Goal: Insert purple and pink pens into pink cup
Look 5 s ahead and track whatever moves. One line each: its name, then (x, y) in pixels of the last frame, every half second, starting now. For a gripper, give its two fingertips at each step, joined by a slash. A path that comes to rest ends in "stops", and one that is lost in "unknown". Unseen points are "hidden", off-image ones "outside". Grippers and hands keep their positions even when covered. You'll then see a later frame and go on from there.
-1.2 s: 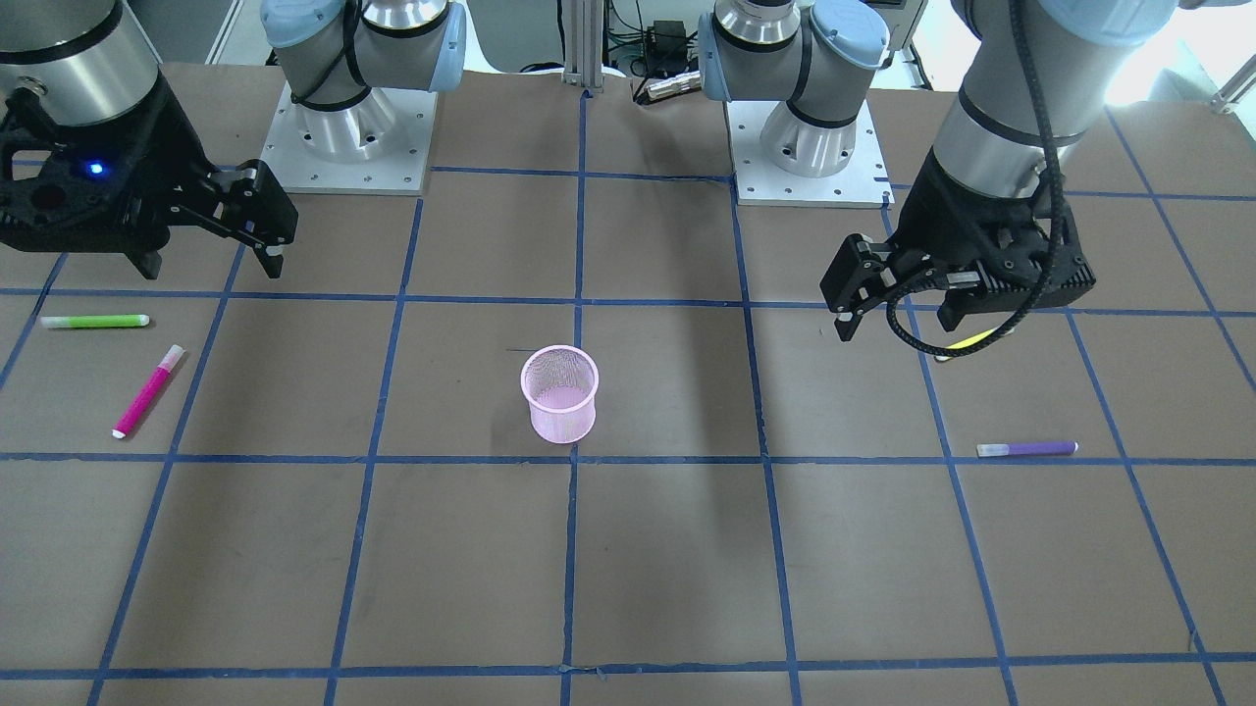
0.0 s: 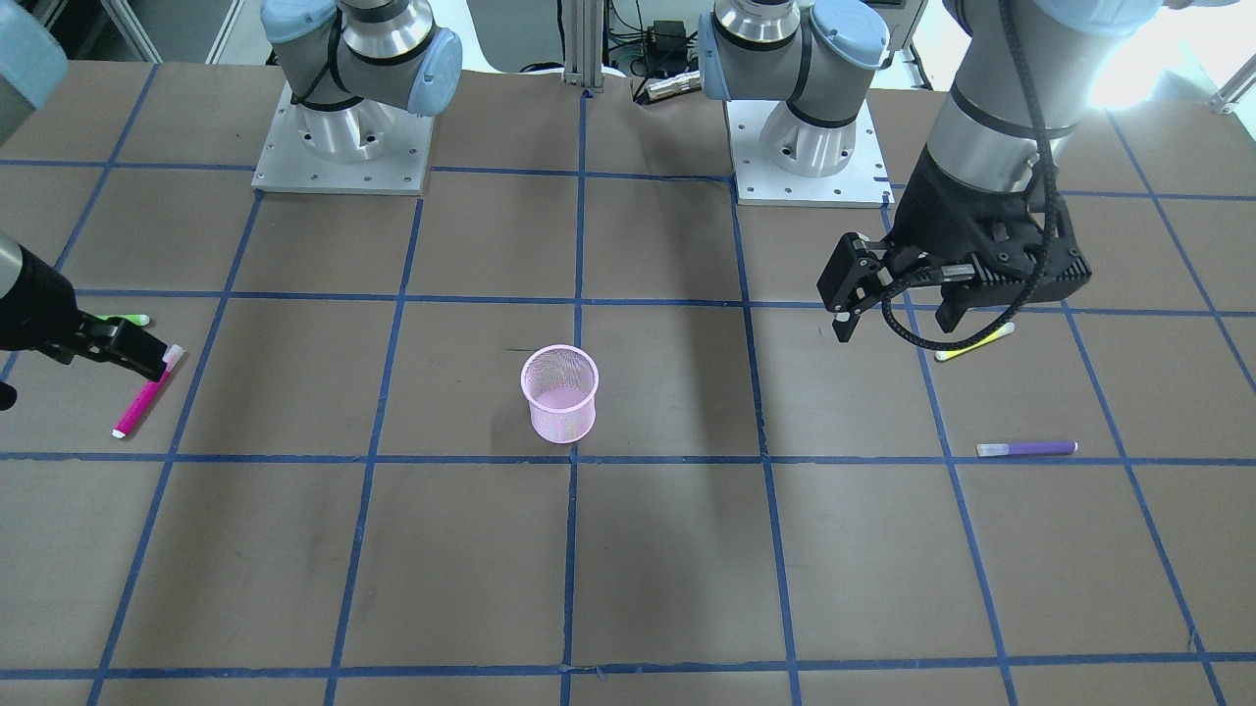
pink pen: (147, 392) (147, 392) (147, 392) (143, 393) (129, 398) (115, 403) (224, 413) (366, 425) (493, 419) (564, 384) (561, 381)
robot's left gripper: (937, 327)/(843, 336) (925, 327)/(833, 336) (978, 352)/(886, 347) (1093, 368)/(1012, 345) (1123, 443)/(1055, 399) (1114, 475)/(1063, 417) (1085, 478)/(1045, 424) (1065, 471)/(1036, 428) (1050, 457)/(1043, 447) (1057, 451)/(1054, 445) (1058, 437)/(1054, 431)
robot's right gripper: (159, 371)/(75, 355) (132, 422)/(66, 402) (148, 425)/(87, 409) (149, 425)/(108, 414) (134, 419)/(111, 413) (113, 424)/(99, 421) (105, 475)/(90, 473) (298, 496)/(279, 499) (527, 439)/(508, 441) (580, 403)/(562, 404) (572, 397)/(556, 399)

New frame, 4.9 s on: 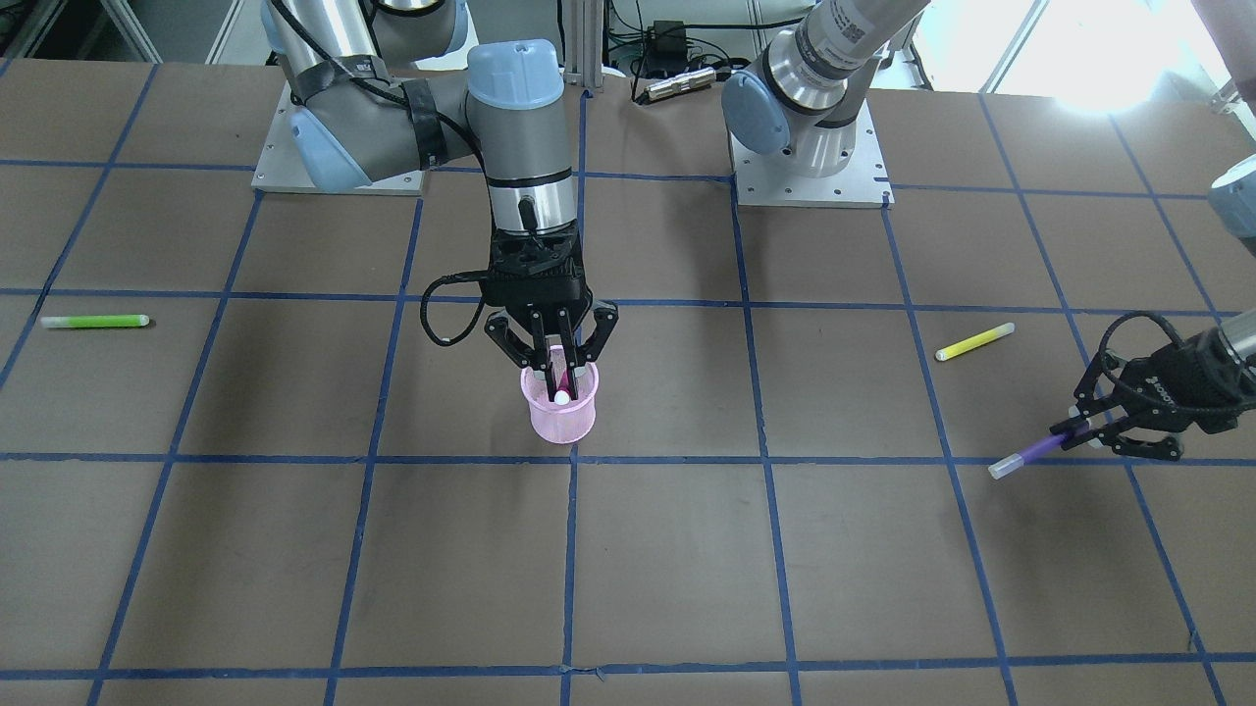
purple pen: (1034, 451) (942, 418) (850, 386) (745, 358) (641, 340) (594, 355) (587, 363) (580, 370) stops
robot's left gripper: (1058, 440)/(1054, 435) (1017, 408)/(1012, 401) (906, 362)/(900, 356) (767, 332)/(763, 326) (653, 330)/(652, 324) (608, 347)/(609, 342) (591, 355)/(592, 349) (584, 370)/(591, 323) (656, 375)/(639, 316) (877, 350)/(793, 300) (893, 285)/(796, 269)
robot's right gripper: (573, 397)/(556, 399) (568, 408)/(531, 409) (486, 456)/(410, 451) (294, 425)/(194, 412) (294, 302)/(186, 297) (265, 305)/(156, 301) (246, 305)/(138, 297) (244, 305)/(136, 297) (246, 304)/(137, 296) (281, 299)/(173, 295) (302, 301)/(194, 298)

